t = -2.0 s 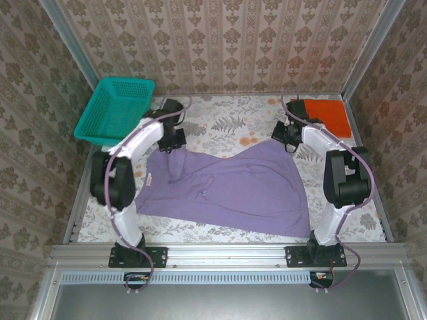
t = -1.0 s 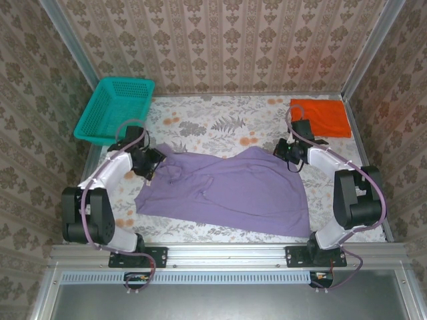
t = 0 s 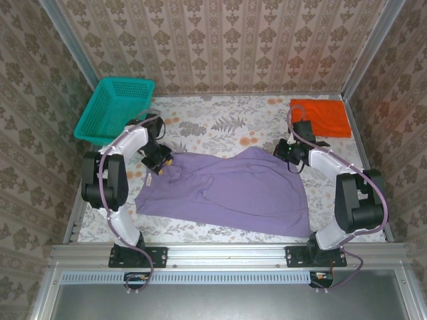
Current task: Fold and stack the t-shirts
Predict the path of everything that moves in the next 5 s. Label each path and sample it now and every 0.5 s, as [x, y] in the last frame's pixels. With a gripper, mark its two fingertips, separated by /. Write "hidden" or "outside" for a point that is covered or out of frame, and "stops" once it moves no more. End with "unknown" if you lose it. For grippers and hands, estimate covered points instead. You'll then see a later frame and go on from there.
purple t-shirt: [228, 190] [228, 190] [225, 180] [225, 180] [226, 180] [227, 181] [227, 184] [228, 188] [228, 191] stops
robot's left gripper: [161, 172]/[167, 166] [164, 163]/[164, 163] [165, 106]/[165, 106] [176, 115]/[176, 115] [179, 115]/[179, 115] [172, 118]/[172, 118] [169, 128]/[169, 128] [170, 143]/[170, 143] [156, 174]/[159, 170] [144, 164]/[161, 153] [153, 156]/[166, 152]
robot's right gripper: [275, 153]/[276, 153] [279, 151]/[280, 152] [295, 132]/[295, 133] [306, 136]/[306, 136] [305, 136]/[306, 137] [307, 142]/[307, 143] [308, 150]/[308, 151] [308, 155]/[309, 155] [306, 173]/[307, 174] [312, 174]/[316, 180] [291, 163]/[295, 167]

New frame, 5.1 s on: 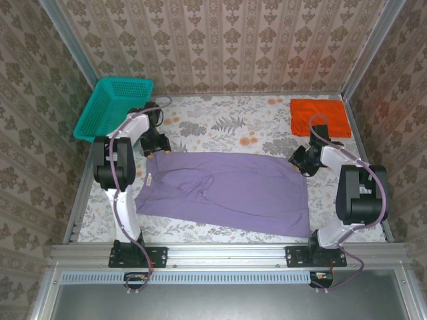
purple t-shirt: [228, 191] [231, 191] [234, 190] stops
robot's left gripper: [154, 156]/[166, 153] [162, 149]/[162, 149] [153, 148]/[153, 148] [167, 136]/[174, 134] [173, 153]/[180, 151] [172, 156]/[177, 154] stops
robot's right gripper: [291, 163]/[295, 167] [295, 164]/[298, 167] [303, 162]/[309, 169] [282, 146]/[289, 153] [208, 184]/[214, 185] [198, 186]/[204, 187] [197, 185]/[202, 187] [196, 186]/[200, 187] [198, 187]/[198, 187] [192, 185]/[198, 187] [196, 189]/[198, 189]

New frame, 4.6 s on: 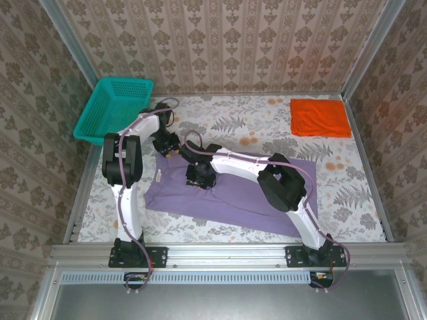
purple t-shirt: [237, 190] [236, 190] [236, 190] [236, 190] [236, 190] [235, 190] [235, 189] [234, 189] [234, 189] [241, 180] [244, 171]
robot's left gripper: [171, 156]/[176, 153] [171, 156]/[175, 153] [171, 156]/[175, 153] [170, 155]/[175, 153] [170, 155]/[175, 153] [170, 155]/[175, 153] [169, 153]/[176, 150] [175, 138]/[185, 134] [179, 159]/[187, 157] [191, 138]/[199, 137] [208, 116]/[221, 110]
robot's right gripper: [192, 185]/[198, 187] [196, 189]/[198, 189] [197, 188]/[197, 189] [194, 184]/[195, 184] [199, 188]/[199, 188] [207, 198]/[207, 198] [213, 198]/[221, 200] [274, 160]/[280, 166] [302, 169]/[307, 176] [311, 174]/[316, 184] [305, 184]/[313, 194]

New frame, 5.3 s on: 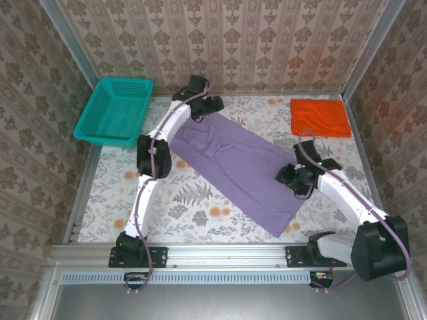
purple t-shirt: [242, 168] [240, 167] [246, 161] [250, 162] [240, 163] [231, 164] [227, 165] stops
robot's left gripper: [204, 113]/[219, 107] [183, 138]/[193, 134] [196, 126]/[205, 122] [204, 120]/[215, 115] [187, 126]/[201, 120] [183, 135]/[194, 130] [192, 128]/[203, 123] [197, 122]/[207, 116] [180, 113]/[194, 105] [181, 165]/[193, 161] [184, 226]/[194, 222]
robot's right gripper: [279, 180]/[289, 187] [252, 199]/[261, 201] [260, 212]/[268, 216] [255, 214]/[261, 220] [232, 215]/[240, 222] [210, 217]/[220, 223] [192, 216]/[204, 220] [204, 213]/[221, 214] [262, 192]/[277, 198] [266, 209]/[278, 214] [267, 215]/[277, 219]

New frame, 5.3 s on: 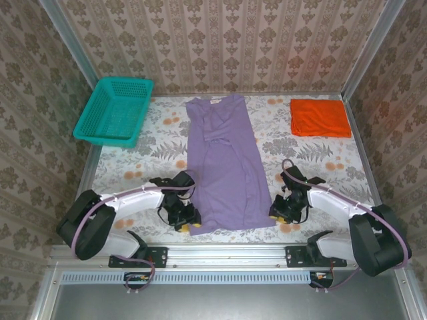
purple t-shirt: [225, 166] [225, 166] [224, 164] [221, 161] [220, 149] [220, 146] [221, 147] [221, 148] [222, 160] [223, 174] [222, 175]
robot's left gripper: [189, 229]/[198, 226] [191, 229]/[191, 229] [185, 235]/[185, 235] [188, 204]/[188, 204] [190, 154]/[190, 154] [186, 154]/[188, 151] [176, 144]/[184, 136] [202, 176]/[208, 173] [196, 197]/[202, 196] [185, 193]/[196, 189] [188, 137]/[197, 132]
robot's right gripper: [270, 217]/[276, 220] [269, 219]/[270, 220] [268, 223]/[268, 223] [262, 197]/[262, 197] [256, 149]/[256, 149] [254, 145]/[254, 145] [260, 143]/[266, 150] [243, 169]/[245, 171] [247, 192]/[250, 194] [251, 191]/[261, 198] [255, 132]/[264, 138]

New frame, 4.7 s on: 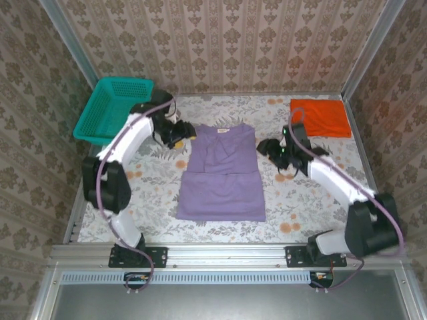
robot's left gripper: [184, 145]/[194, 139] [186, 137]/[194, 133] [186, 134]/[192, 132] [191, 131]/[191, 131] [188, 125]/[188, 125] [182, 134]/[193, 131] [210, 192]/[217, 192] [192, 212]/[201, 213] [166, 197]/[185, 196] [175, 211]/[186, 206] [184, 226]/[194, 220]
robot's right gripper: [258, 150]/[268, 158] [252, 131]/[261, 136] [247, 132]/[254, 135] [251, 133]/[252, 133] [256, 131]/[256, 132] [260, 138]/[270, 145] [239, 189]/[243, 191] [239, 205]/[246, 209] [245, 198]/[256, 206] [267, 197]/[278, 208] [272, 212]/[280, 219]

